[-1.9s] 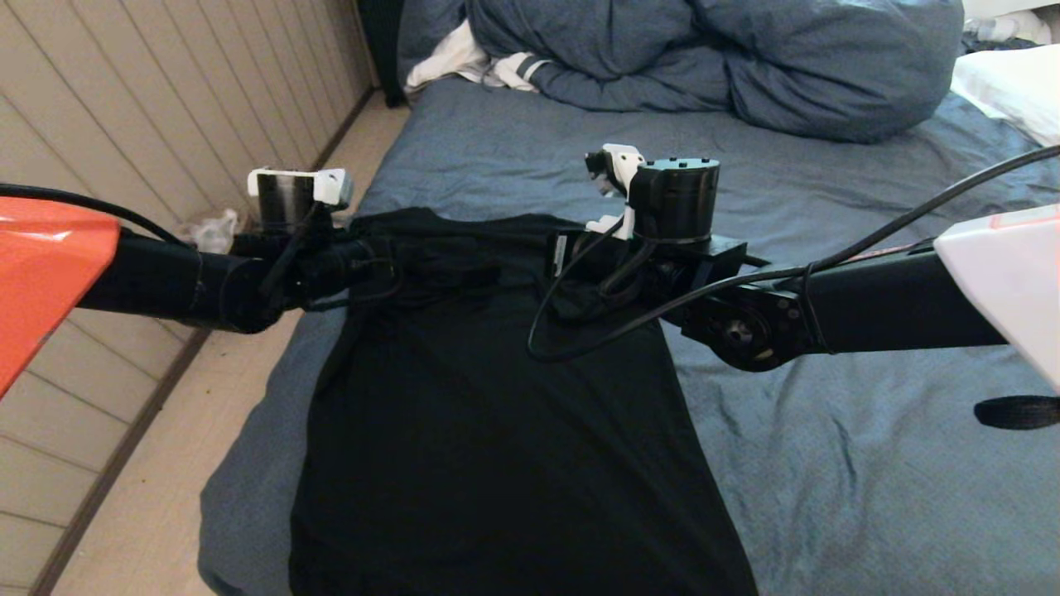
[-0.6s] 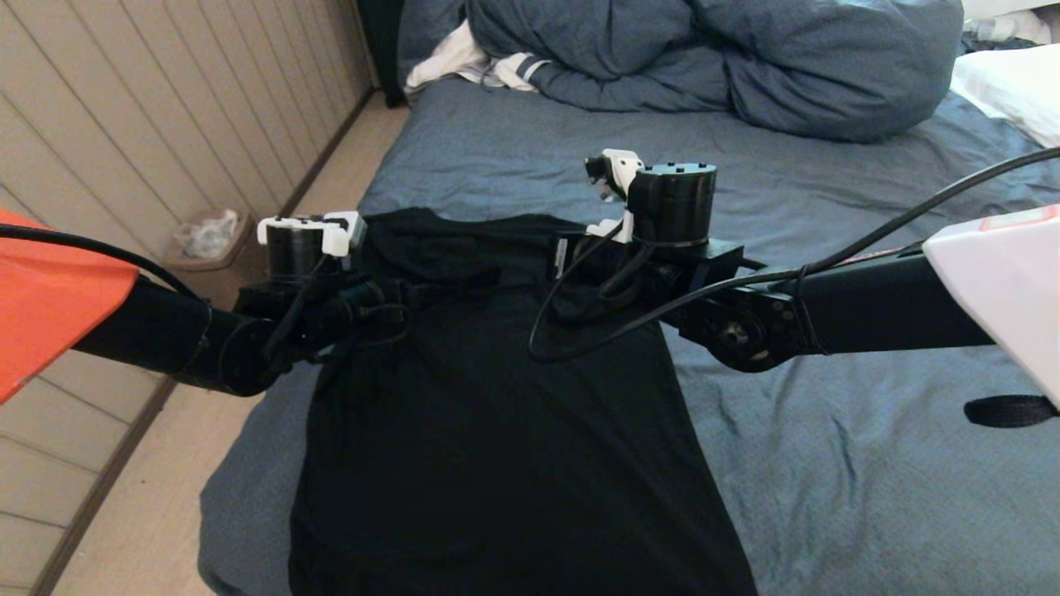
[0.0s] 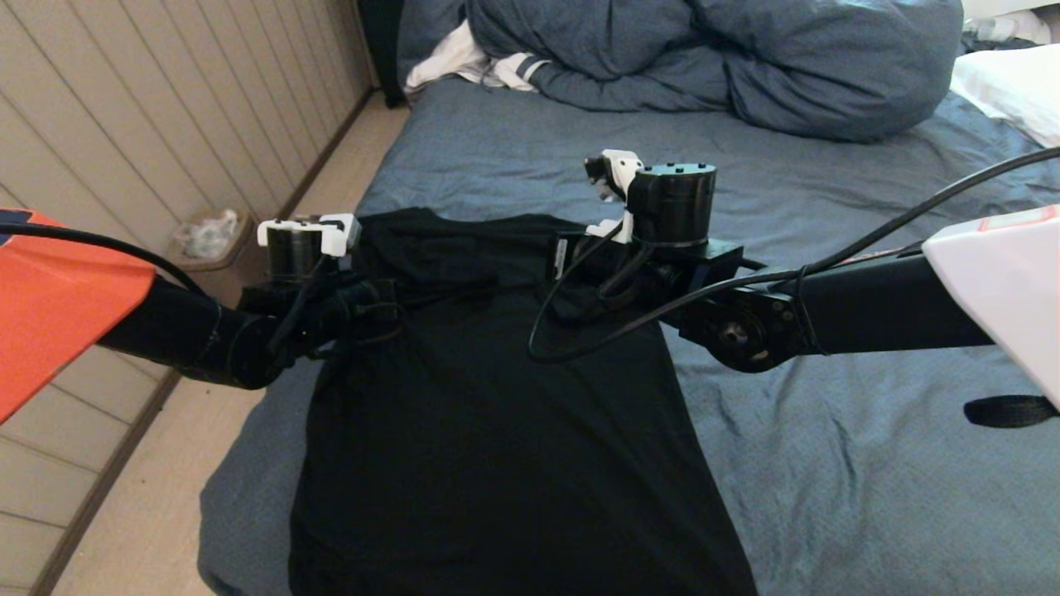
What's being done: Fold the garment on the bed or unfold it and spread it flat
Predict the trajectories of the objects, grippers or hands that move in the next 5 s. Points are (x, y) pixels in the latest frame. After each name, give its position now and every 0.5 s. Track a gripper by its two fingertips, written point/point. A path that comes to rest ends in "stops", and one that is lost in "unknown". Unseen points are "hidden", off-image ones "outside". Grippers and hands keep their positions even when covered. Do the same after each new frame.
robot's left gripper: (372, 287)/(403, 286) (371, 281)/(372, 281) (362, 298)/(363, 299) (352, 299)/(353, 299) (348, 299)/(358, 300) (333, 302)/(379, 307) (306, 291)/(370, 297) (308, 271)/(340, 270) (278, 304)/(280, 303) (257, 435)/(258, 435) (239, 532)/(240, 532)
robot's right gripper: (546, 236)/(549, 236) (546, 236)/(549, 236) (546, 236)/(548, 236) (545, 239)/(547, 239) (545, 239)/(547, 239) (545, 240)/(547, 240) (547, 233)/(549, 233) (565, 231)/(567, 231) (627, 252)/(629, 252) (701, 368)/(704, 368) (734, 453)/(737, 453)

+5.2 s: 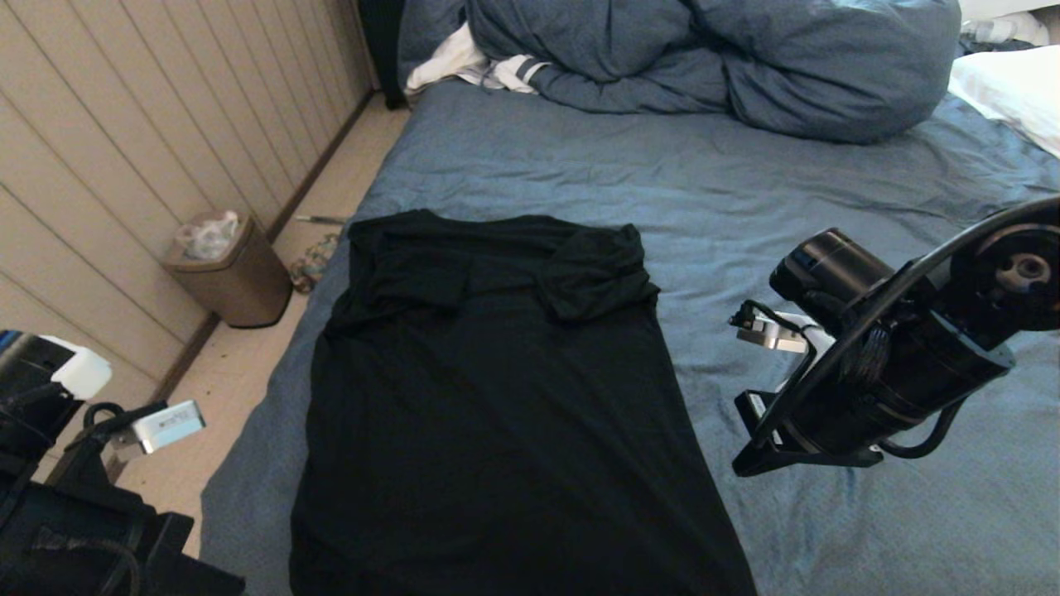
robot's left gripper: (236, 583)/(237, 583) (249, 563)/(271, 563) (253, 554)/(308, 549) (285, 514)/(346, 505) (306, 523)/(341, 517) (323, 522)/(324, 521) (322, 520)/(323, 520) (322, 520)/(323, 520) (318, 522)/(319, 522) (298, 546)/(299, 546) outside
robot's right gripper: (735, 470)/(738, 470) (714, 467)/(735, 467) (688, 462)/(747, 463) (672, 446)/(744, 448) (669, 447)/(746, 449) (667, 456)/(746, 457) (655, 473)/(732, 473) (626, 487)/(694, 483) (663, 499)/(671, 498) (701, 526)/(704, 526) (722, 542)/(724, 542)

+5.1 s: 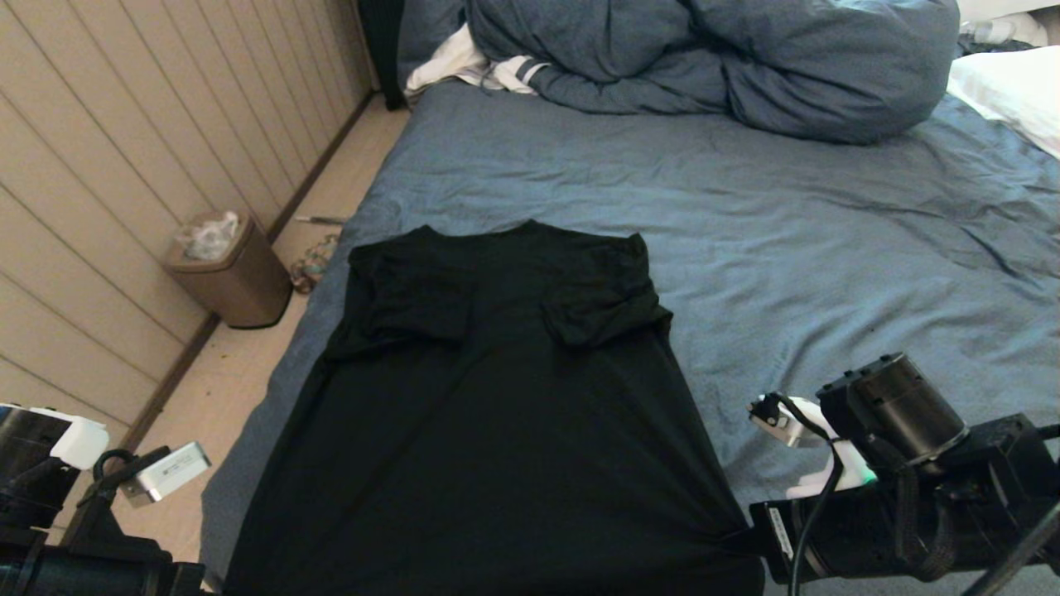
black T-shirt: (499, 447) (498, 443) (497, 438) (494, 425) (487, 394) (485, 387) (482, 387) (484, 384) stops
robot's left gripper: outside outside (261, 536)/(262, 536) (297, 409)/(298, 409) (300, 344)/(301, 344) (304, 353)/(305, 352) (279, 365)/(280, 365) (287, 348)/(288, 348) (323, 347)/(324, 346) (317, 351)/(338, 341) (279, 360)/(324, 340)
robot's right gripper: (725, 546)/(727, 545) (742, 567)/(745, 567) (696, 464)/(698, 464) (653, 377)/(655, 377) (644, 330)/(646, 330) (644, 323)/(646, 323) (675, 335)/(677, 336) (661, 316)/(663, 316) (627, 317)/(628, 318) (617, 320)/(635, 324) (623, 323)/(667, 331)

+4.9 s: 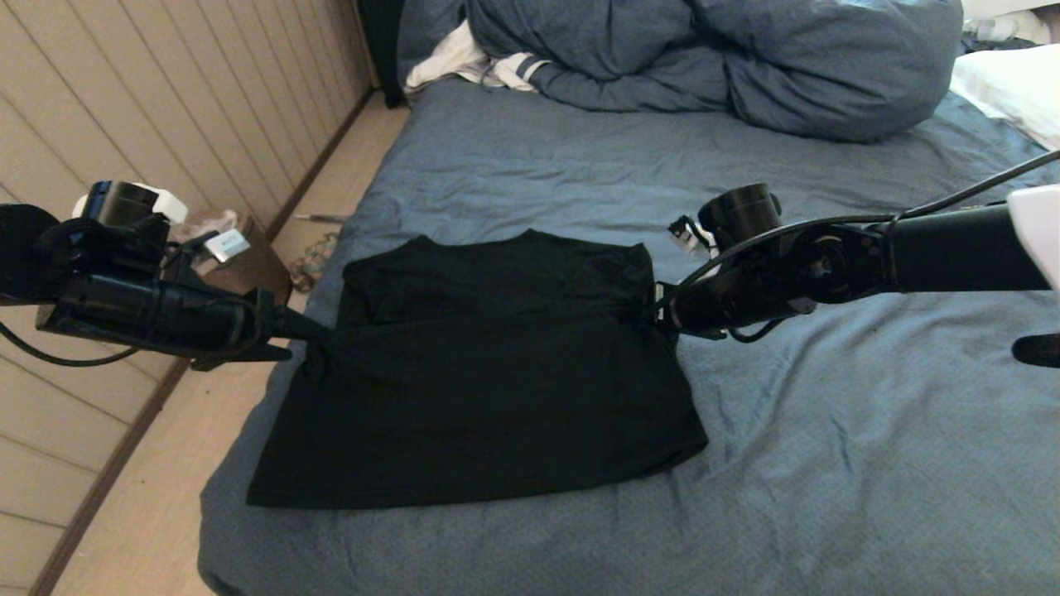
robot's left gripper: (285, 356)/(328, 336) (238, 388)/(296, 362) (222, 442)/(259, 429) (258, 449)/(259, 448) (255, 479)/(273, 473) (245, 478)/(291, 462) (259, 480)/(288, 469) (282, 467)/(283, 467) stops
robot's right gripper: (620, 322)/(661, 329) (642, 335)/(699, 343) (683, 373)/(716, 377) (716, 394)/(718, 394) (717, 396)/(719, 396) (716, 392)/(718, 392) (715, 391)/(718, 391) (711, 393)/(713, 393) (683, 399)/(710, 402) (649, 413)/(701, 416) (645, 425)/(670, 425)

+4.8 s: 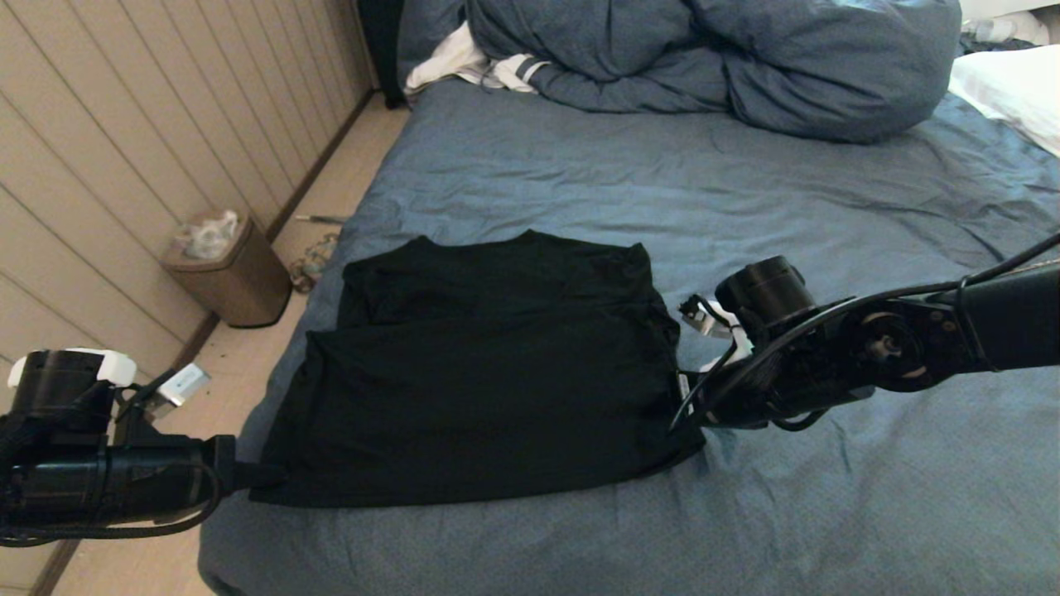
black T-shirt: (487, 379) (487, 383) (485, 391) (481, 397) (479, 402) (489, 416) (506, 437) (524, 458) (535, 467) stops
robot's left gripper: (283, 472)/(284, 472) (290, 478)/(290, 478) (276, 483)/(277, 483) (227, 481)/(228, 481) (180, 470)/(181, 470) (127, 473)/(128, 473) (66, 540)/(67, 540) outside outside outside outside
robot's right gripper: (639, 418)/(681, 419) (665, 441)/(667, 441) (694, 431)/(696, 431) (709, 423)/(711, 423) (741, 418)/(743, 418) (790, 425)/(792, 424) (867, 501)/(869, 500) outside outside outside outside

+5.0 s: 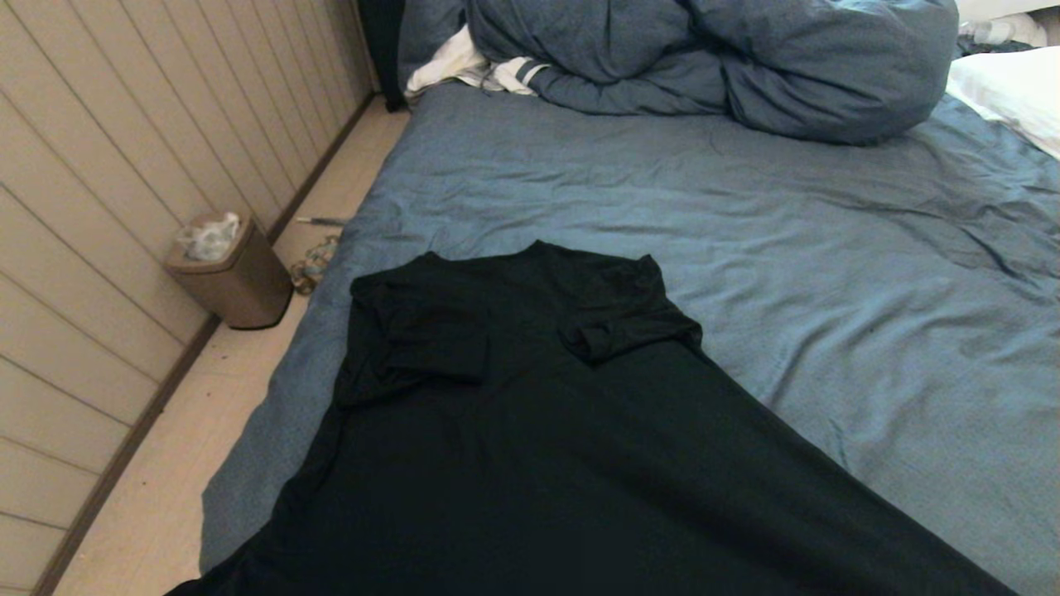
black T-shirt: (542, 470) (523, 452) (504, 430) (502, 402) (506, 393) (505, 383) (501, 373) (494, 361) stops
robot's left gripper: outside outside (134, 444)/(135, 444) (232, 313)/(233, 312) (298, 293)/(299, 293) (326, 287)/(326, 287) (335, 280)/(336, 279) (313, 259)/(314, 259) (311, 265)/(312, 265) (303, 272)/(331, 258) (267, 247)/(304, 228)
robot's right gripper: outside outside (839, 428)/(841, 427) (762, 329)/(764, 329) (703, 309)/(705, 309) (666, 302)/(668, 302) (665, 293)/(667, 293) (656, 246)/(657, 246) (642, 251)/(644, 251) (623, 258)/(654, 256) (635, 229)/(681, 229)

